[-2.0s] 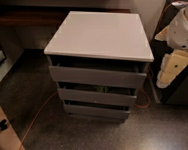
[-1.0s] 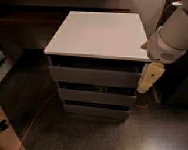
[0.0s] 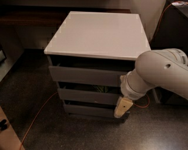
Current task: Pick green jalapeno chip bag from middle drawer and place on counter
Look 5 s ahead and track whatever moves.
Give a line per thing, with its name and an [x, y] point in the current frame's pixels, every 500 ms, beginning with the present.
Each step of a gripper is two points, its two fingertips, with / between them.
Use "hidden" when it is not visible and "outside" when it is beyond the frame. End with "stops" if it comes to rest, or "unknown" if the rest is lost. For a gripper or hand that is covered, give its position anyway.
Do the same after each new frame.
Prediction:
robot gripper: [117, 116]/[121, 77] [115, 118]/[118, 80] [110, 119]/[113, 84] [104, 119]/[108, 87] [100, 120]/[103, 90] [101, 117]/[103, 90] [101, 114]/[104, 89] [101, 113]/[103, 88] [101, 109]/[104, 89] [102, 106]/[104, 91] [102, 106]/[104, 93]

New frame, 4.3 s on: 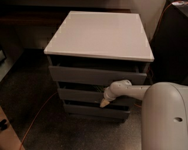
green jalapeno chip bag: [103, 87] [103, 89] [103, 90] [103, 93] [103, 96] [103, 98] [104, 99] [104, 100] [104, 102] [104, 104] [104, 105]
gray drawer: [97, 93] [97, 95] [96, 96] [96, 98] [96, 101] [96, 102] [95, 103] [95, 103] [95, 105] [95, 106] [95, 107]
white paper bowl: hidden hidden hidden hidden [85, 82] [85, 83] [85, 84] [85, 85] [85, 87] [85, 89] [85, 90]
robot gripper: [102, 106]/[104, 90] [102, 106]/[104, 92] [102, 105]/[104, 95] [102, 106]/[103, 98] [102, 112]/[102, 103] [101, 114]/[102, 105] [101, 116]/[102, 107] [101, 118]/[101, 109] [101, 121]/[102, 112] [101, 124]/[102, 114] [101, 125]/[102, 115]

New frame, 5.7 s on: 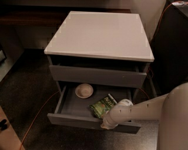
robot gripper: [102, 126]/[103, 117] [102, 126]/[103, 117] [102, 125]/[104, 110] [104, 124]/[106, 98] [105, 123]/[105, 93] [108, 121]/[103, 92] [110, 120]/[100, 93] [112, 116]/[98, 93] [115, 115]/[98, 94] [114, 117]/[97, 98] [112, 120]/[95, 102]

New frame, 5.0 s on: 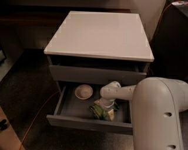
green jalapeno chip bag: [104, 108] [105, 109] [108, 108] [109, 106] [108, 105] [107, 100] [107, 88] [108, 79] [111, 68] [109, 58] [108, 46]
robot gripper: [112, 120]/[95, 102] [106, 118]/[100, 107] [105, 113]/[102, 108] [106, 110]/[103, 104] [104, 109]/[102, 101] [103, 102]/[101, 94] [103, 91]/[100, 81] [103, 81]/[101, 71] [105, 69]/[103, 59] [104, 59]/[102, 50] [102, 46]/[101, 37]

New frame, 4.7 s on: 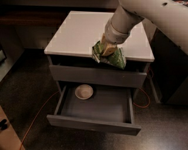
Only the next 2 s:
green jalapeno chip bag: [109, 55] [108, 41] [106, 39] [103, 41] [100, 44]
robot gripper: [103, 56]/[101, 46] [102, 42]/[100, 33] [101, 39]/[99, 27] [100, 41]/[97, 24] [99, 44]/[96, 21]

